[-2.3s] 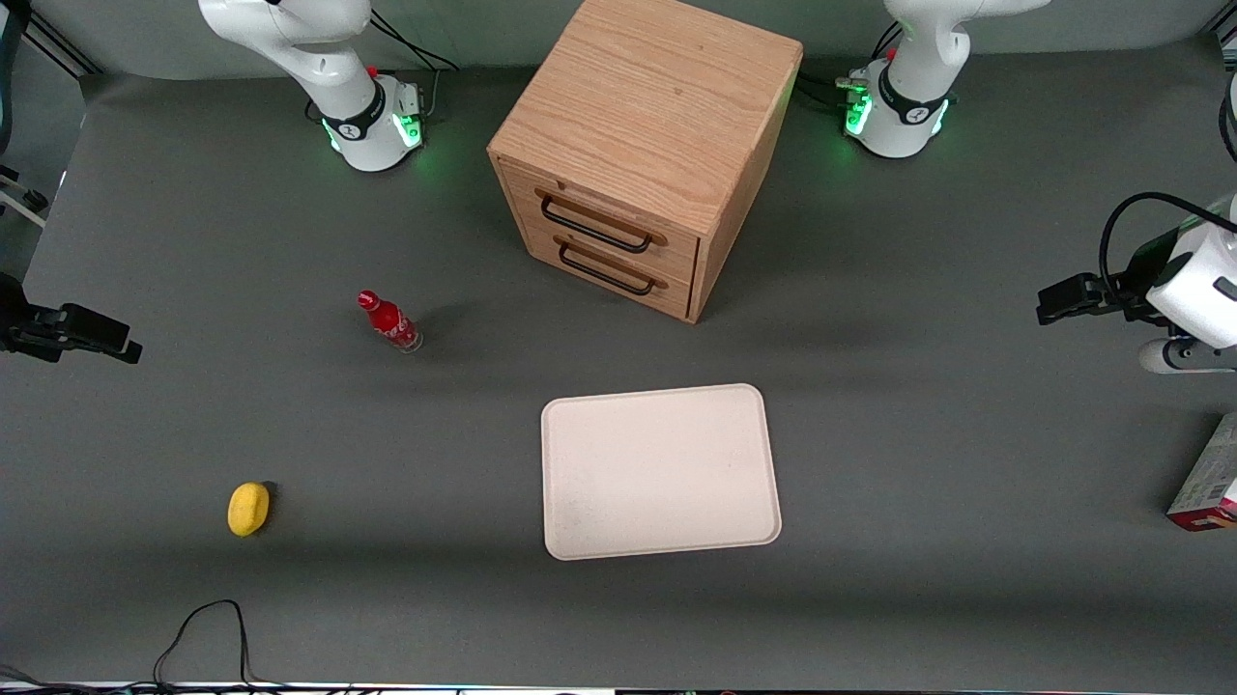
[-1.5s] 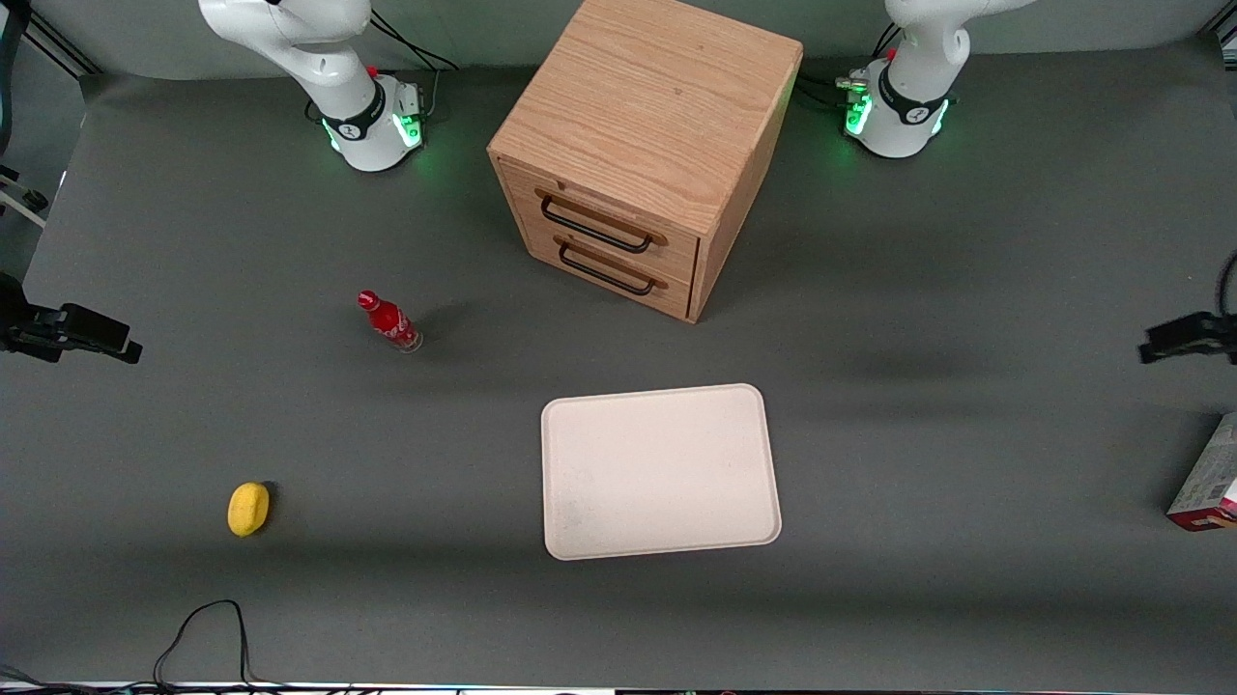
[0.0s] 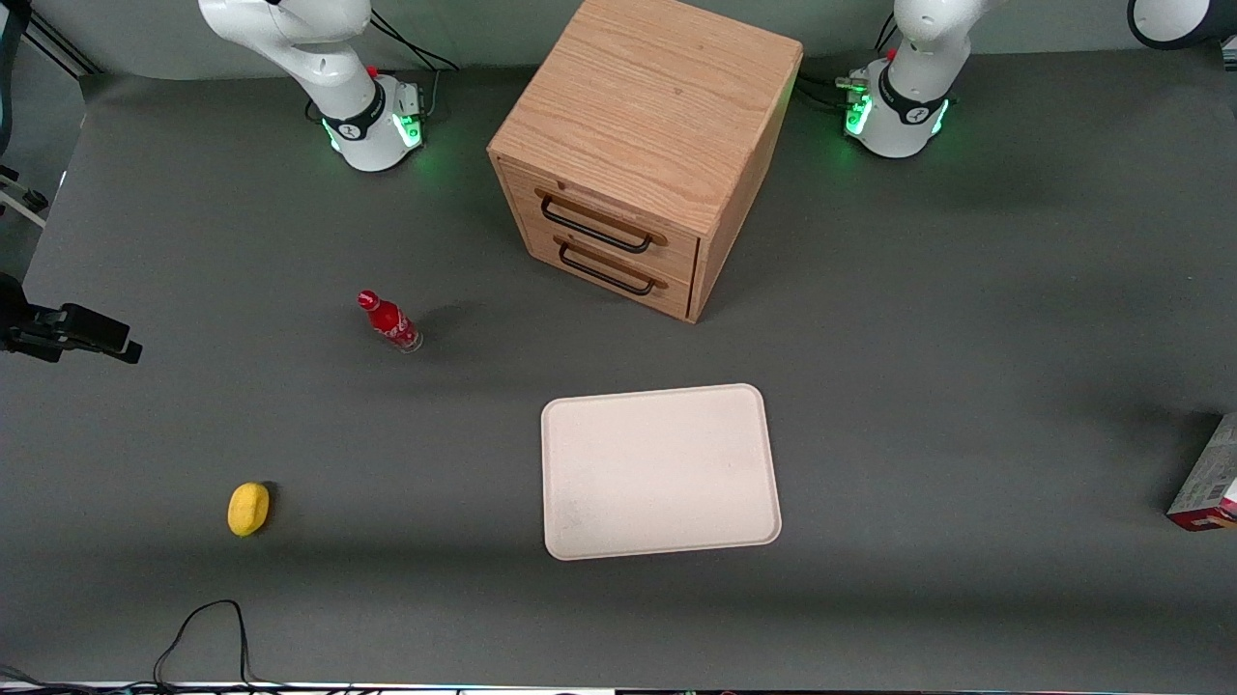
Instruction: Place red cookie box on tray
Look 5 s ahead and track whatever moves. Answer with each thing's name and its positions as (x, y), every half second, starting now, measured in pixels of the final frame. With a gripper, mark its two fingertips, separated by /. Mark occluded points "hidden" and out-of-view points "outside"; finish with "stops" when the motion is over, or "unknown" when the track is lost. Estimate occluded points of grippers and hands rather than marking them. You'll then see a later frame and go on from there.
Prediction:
red cookie box: (1216, 475) (1216, 475) (1216, 475) (1216, 475) (1218, 477) hidden hidden (1190, 403) (959, 360) (793, 381) (759, 417)
gripper: outside outside (1235, 431)/outside (1234, 447)/outside outside outside outside outside (938, 351)/(941, 351) (786, 355)/(788, 355) (750, 411)/(753, 410)

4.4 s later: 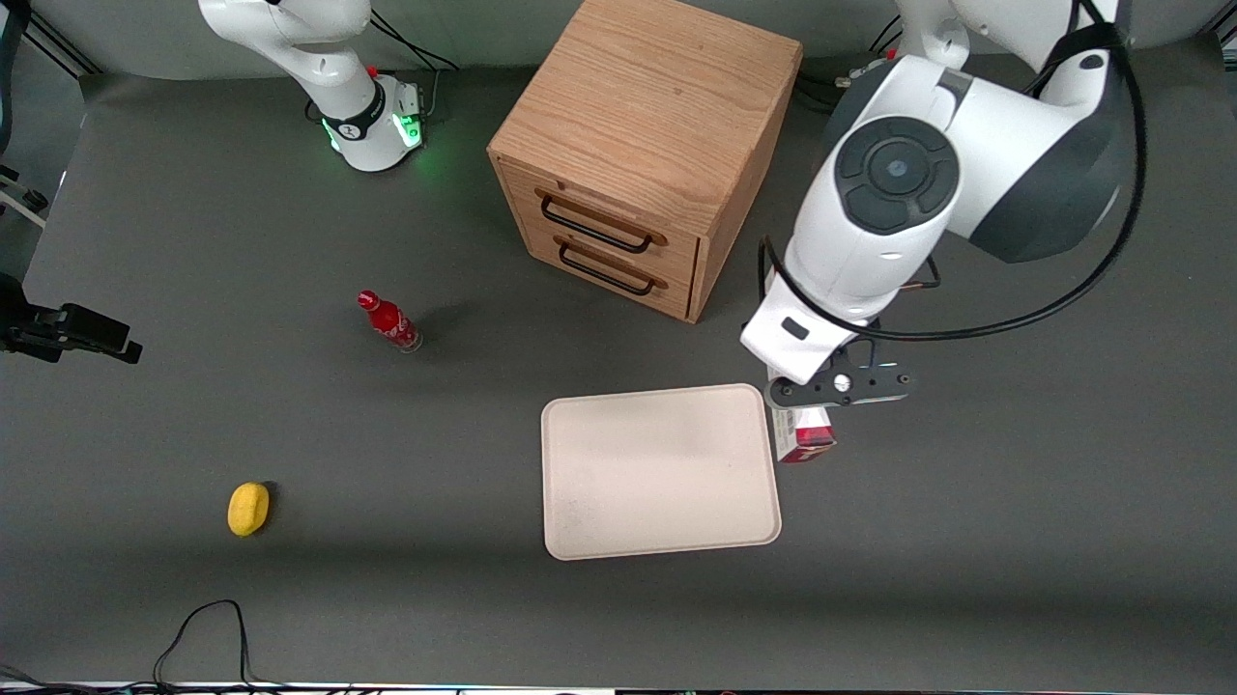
red cookie box: (796, 378) (766, 409) (750, 437) (752, 455) stops
gripper: (792, 356)/(795, 356) (758, 398)/(760, 398) (742, 439)/(744, 439) (746, 456)/(748, 455) (740, 463)/(769, 458) (738, 452)/(800, 439) (859, 377)/(938, 369) (985, 342)/(1073, 343) (1034, 350)/(1118, 345) (1031, 347)/(1113, 343) (1050, 354)/(1131, 349)

